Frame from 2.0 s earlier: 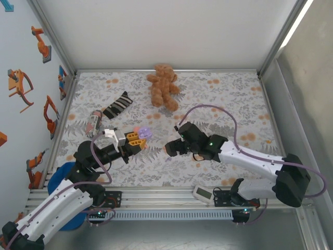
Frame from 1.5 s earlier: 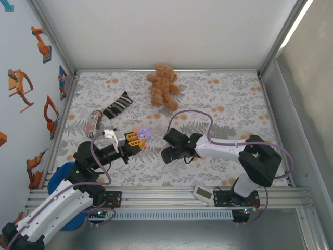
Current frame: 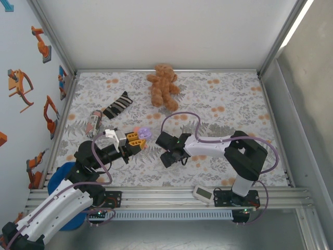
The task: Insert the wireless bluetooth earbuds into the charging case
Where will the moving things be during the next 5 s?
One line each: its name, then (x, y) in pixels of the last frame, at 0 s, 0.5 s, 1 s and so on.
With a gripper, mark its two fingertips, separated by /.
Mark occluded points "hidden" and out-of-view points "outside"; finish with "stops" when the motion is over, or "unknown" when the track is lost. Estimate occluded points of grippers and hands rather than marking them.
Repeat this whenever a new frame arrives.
purple earbud case: (145, 134) (145, 134) (144, 134) (144, 134) (144, 134) (144, 134) (145, 134) (146, 132) (149, 128) (153, 125) (154, 124)
robot's left gripper: (143, 137)/(144, 140) (143, 137)/(145, 140) (142, 137)/(144, 140) (142, 137)/(144, 140) (142, 137)/(144, 140) (142, 137)/(144, 140) (142, 137)/(144, 140) (144, 135)/(146, 138) (148, 131)/(150, 134) (151, 128)/(153, 131) (152, 127)/(154, 131)
robot's right gripper: (167, 161)/(181, 153) (166, 160)/(178, 153) (165, 159)/(172, 155) (166, 160)/(172, 158) (168, 159)/(171, 157) (168, 159)/(171, 157) (167, 158)/(170, 156) (169, 145)/(172, 143) (170, 128)/(173, 126) (165, 121)/(168, 119) (157, 118)/(160, 116)

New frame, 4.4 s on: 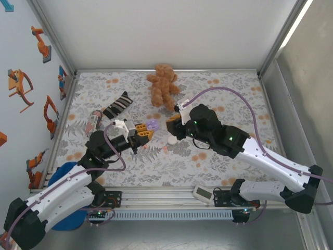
robot's right gripper: (167, 122)/(170, 120) (158, 119)/(161, 117) (155, 120)/(158, 118) (154, 121)/(157, 119) (153, 123)/(157, 120) (155, 124)/(165, 116) (162, 122)/(175, 111) (163, 124)/(173, 114) (155, 130)/(163, 122) (154, 132)/(160, 126) (153, 130)/(159, 123)

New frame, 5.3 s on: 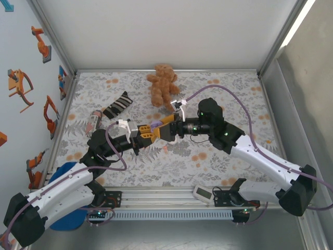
purple earbud case: (156, 127) (156, 128) (157, 130) (156, 132) (156, 134) (157, 135) (156, 135) (155, 135) (164, 132) (175, 129) (183, 128)
robot's left gripper: (155, 130)/(156, 134) (155, 131)/(156, 134) (156, 131)/(157, 135) (154, 132)/(155, 136) (154, 136)/(155, 140) (154, 137)/(155, 140) (155, 137)/(155, 141) (153, 134)/(154, 142) (144, 129)/(150, 145) (138, 127)/(148, 145) (133, 126)/(147, 142)
robot's right gripper: (154, 131)/(159, 124) (157, 131)/(162, 123) (160, 133)/(165, 123) (167, 144)/(170, 126) (166, 148)/(167, 131) (161, 143)/(161, 132) (159, 140)/(159, 135) (158, 138)/(159, 134) (162, 133)/(163, 130) (176, 130)/(177, 129) (185, 128)/(187, 128)

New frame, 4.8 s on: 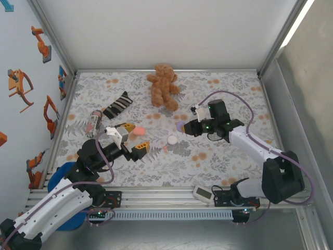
purple earbud case: (181, 127) (185, 130) (185, 133) stops
robot's left gripper: (135, 126)/(148, 142) (131, 125)/(145, 141) (130, 125)/(144, 140) (130, 125)/(144, 140) (129, 125)/(143, 139) (124, 125)/(140, 137) (111, 125)/(130, 130) (97, 127)/(115, 126) (99, 131)/(117, 129) (97, 133)/(115, 131) (96, 137)/(113, 133)
robot's right gripper: (182, 128)/(184, 127) (186, 131)/(187, 131) (185, 133)/(187, 133) (185, 135)/(188, 135) (187, 135)/(190, 135) (189, 131)/(195, 131) (190, 123)/(201, 121) (183, 127)/(196, 121) (163, 130)/(175, 117) (150, 135)/(158, 119) (147, 138)/(150, 121)

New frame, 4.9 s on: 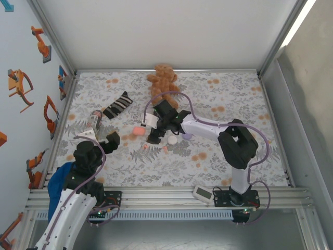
pink earbud case: (139, 131) (139, 131) (139, 131) (139, 130) (142, 130) (147, 126) (157, 121) (163, 120) (167, 121) stops
robot's left gripper: (96, 136)/(113, 132) (95, 137)/(112, 133) (95, 138)/(112, 133) (95, 138)/(112, 133) (95, 138)/(112, 134) (97, 136)/(113, 132) (116, 125)/(129, 127) (138, 124)/(144, 129) (154, 123)/(159, 128) (164, 123)/(167, 126) (165, 125)/(167, 127)
robot's right gripper: (147, 138)/(152, 121) (143, 138)/(146, 123) (140, 136)/(142, 124) (140, 135)/(142, 128) (142, 136)/(143, 129) (147, 128)/(149, 121) (159, 124)/(161, 116) (167, 125)/(169, 117) (170, 128)/(172, 119) stops

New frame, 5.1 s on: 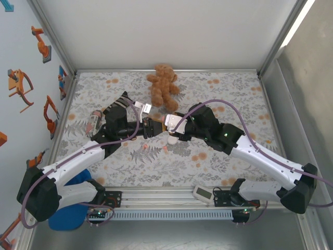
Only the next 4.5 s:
pink earbud case: (167, 121) (164, 120) (158, 121) (154, 122) (155, 123) (156, 124) (155, 123) (154, 124) (150, 126) (145, 129)
robot's left gripper: (166, 125)/(167, 126) (165, 123)/(166, 125) (156, 124)/(158, 126) (151, 125)/(153, 128) (153, 126)/(154, 129) (154, 127)/(155, 130) (154, 127)/(155, 131) (152, 128)/(153, 132) (149, 130)/(150, 134) (143, 133)/(145, 137)
robot's right gripper: (169, 128)/(172, 119) (168, 132)/(173, 116) (171, 134)/(181, 113) (168, 131)/(174, 115) (160, 126)/(165, 112) (158, 123)/(163, 111) (158, 118)/(163, 107) (158, 114)/(163, 103) (165, 112)/(173, 101) (168, 118)/(178, 110)

